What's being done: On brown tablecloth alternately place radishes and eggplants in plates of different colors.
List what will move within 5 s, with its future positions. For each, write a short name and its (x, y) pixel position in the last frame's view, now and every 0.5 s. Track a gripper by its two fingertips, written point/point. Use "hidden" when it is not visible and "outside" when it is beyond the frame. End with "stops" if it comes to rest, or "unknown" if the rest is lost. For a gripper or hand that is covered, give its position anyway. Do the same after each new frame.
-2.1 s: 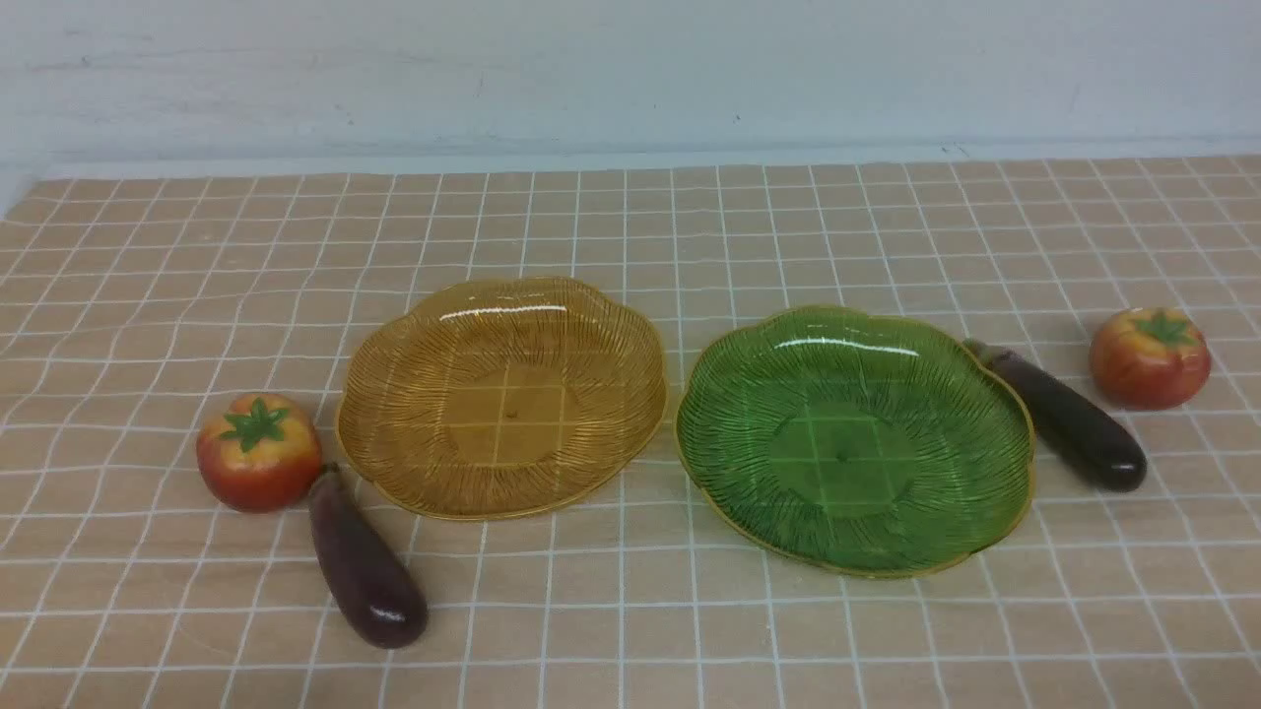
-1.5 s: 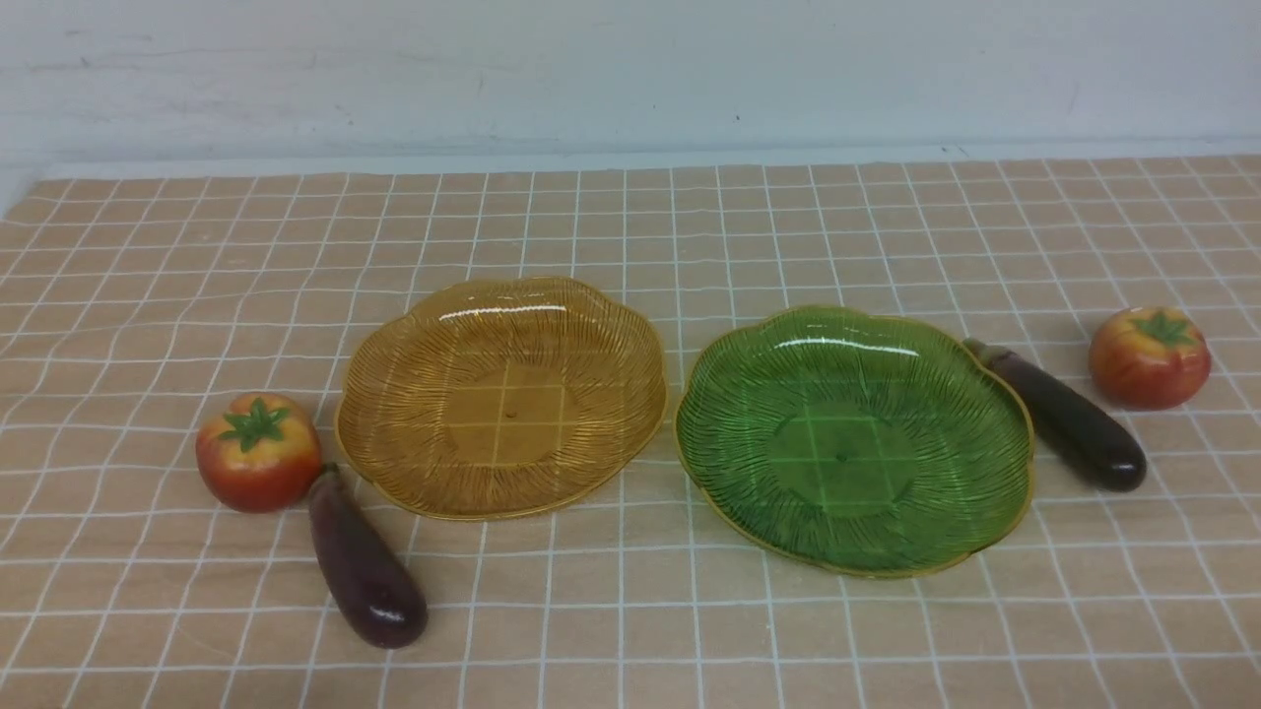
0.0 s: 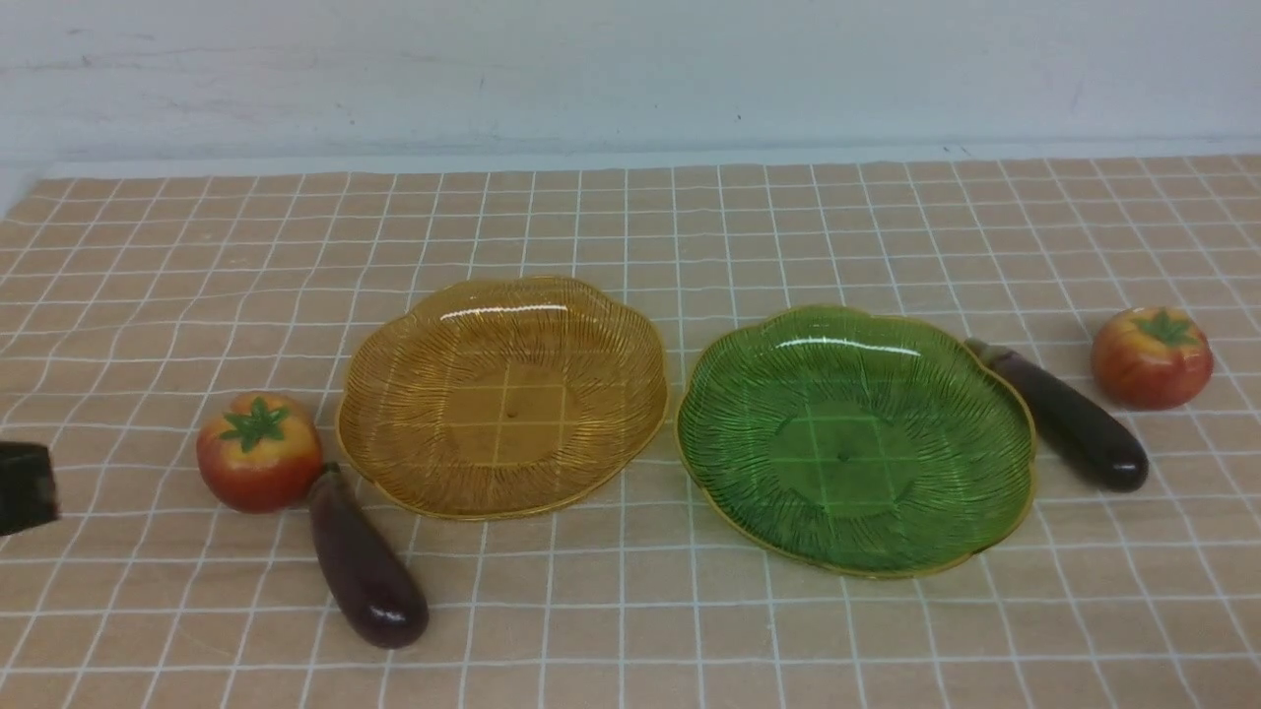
red tomato with green leaves: (258, 453) (258, 453) (258, 453) (258, 450) (276, 445) (366, 432) (455, 420) (477, 421) stops
red tomato with green leaves: (1151, 356) (1151, 356) (1151, 356) (1151, 356) (1151, 356) (1151, 356) (1151, 356) (1151, 356) (1150, 356) (1147, 347) (1073, 292)
robot's left gripper: (97, 496)/(97, 496) (218, 395)/(230, 395) (194, 405)/(295, 427) (229, 437)/(307, 449) (200, 368)/(264, 374) (443, 349)/(497, 359) (437, 391)/(520, 406) (423, 346)/(472, 356) (345, 355)/(345, 355) (330, 365)/(330, 365) (330, 365)/(330, 365)
robot's right gripper: outside outside outside outside outside outside outside outside (1164, 303)/outside (1098, 344)/(1204, 354) (1099, 286)/(1192, 295)

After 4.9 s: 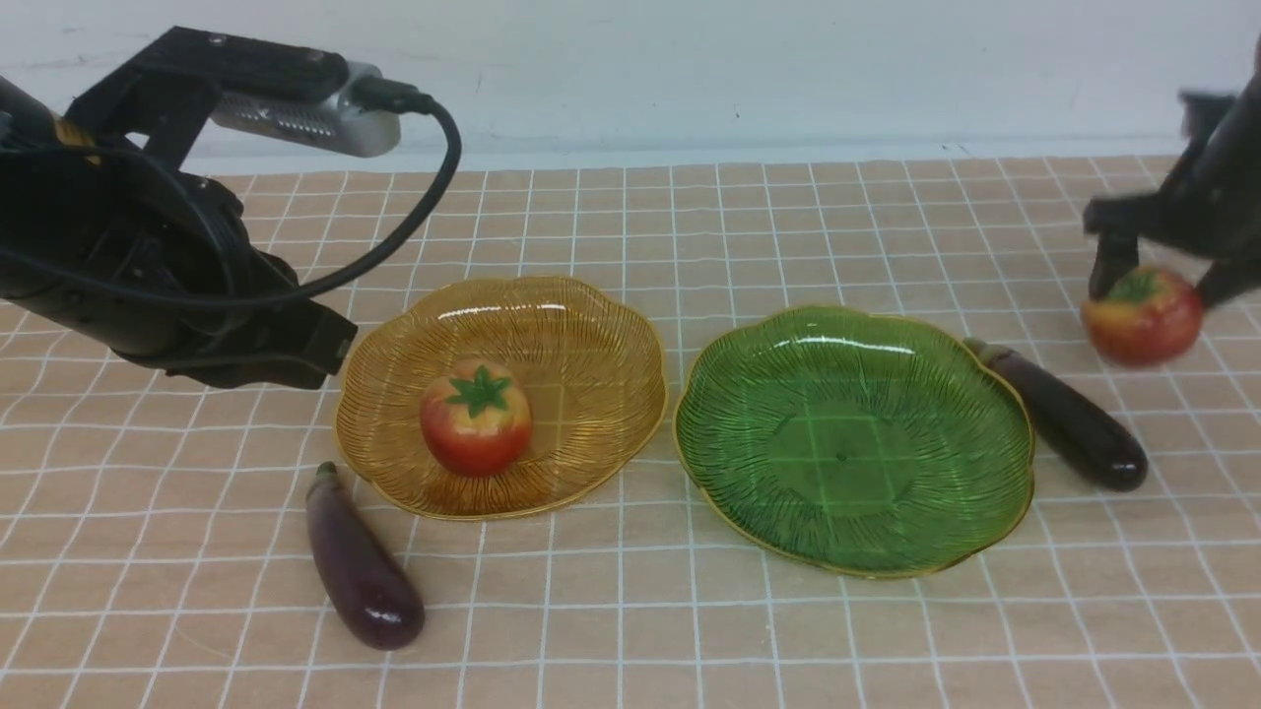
red tomato with green leaves: (1141, 315) (804, 199) (695, 270) (585, 340) (561, 344) (571, 347) (596, 366) (607, 373) stops
dark purple eggplant: (1066, 418) (1066, 418) (1066, 418) (1066, 418) (1066, 418) (1066, 418) (1101, 362) (1011, 343) (856, 378) (843, 423) (843, 421)
robot's left gripper: (330, 365)/(330, 365) (333, 353)/(333, 353) (322, 384)/(322, 384) (313, 414)/(313, 414) (315, 423)/(315, 423) (318, 425)/(318, 425) (320, 425)/(320, 425) (321, 444)/(321, 444) (332, 491)/(333, 491) (335, 560)/(403, 558) (313, 624)/(369, 628)
robot's right gripper: (1099, 334)/(1191, 342) (792, 157)/(869, 181) (547, 389)/(627, 381) (607, 229)/(679, 213) (1076, 372)/(1098, 368) (1065, 499)/(1141, 481) (955, 364)/(1012, 363) (857, 441)/(944, 432) (1086, 503)/(1161, 494) (1207, 467)/(1252, 460) (1205, 467)/(1250, 461)

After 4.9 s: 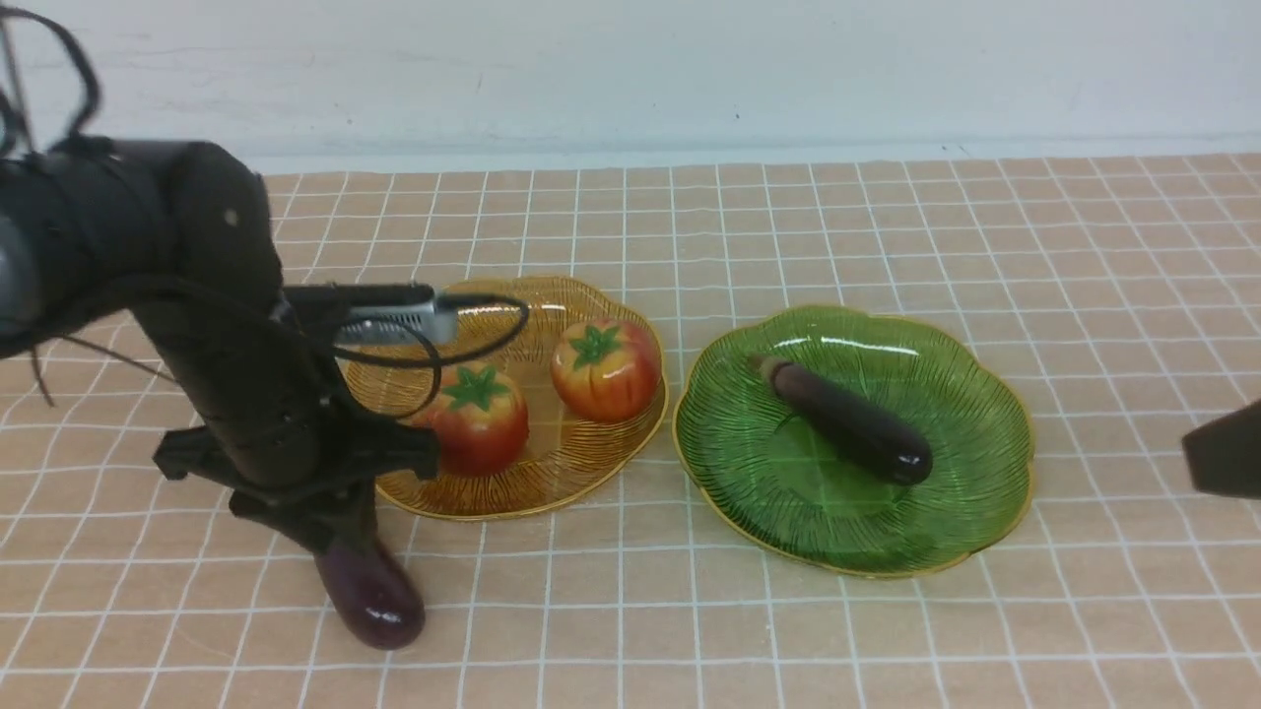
purple eggplant: (363, 563) (327, 576) (358, 504) (517, 396) (715, 423) (776, 429) (760, 425) stops
dark purple eggplant: (843, 421) (842, 421) (841, 422) (849, 420) (871, 413) (888, 401) stops
robot's left gripper: (334, 618)/(409, 618) (371, 439)/(427, 438) (764, 439)/(826, 446) (784, 431)/(870, 436) (656, 304)/(656, 304) (400, 492)/(400, 492) (252, 574)/(252, 574) (244, 568)/(244, 568) (104, 604)/(104, 604) outside outside
robot's right gripper: (1207, 467)/(1252, 460) (1206, 478)/(1250, 471) (1207, 478)/(1252, 471) (1234, 473)/outside outside outside stops

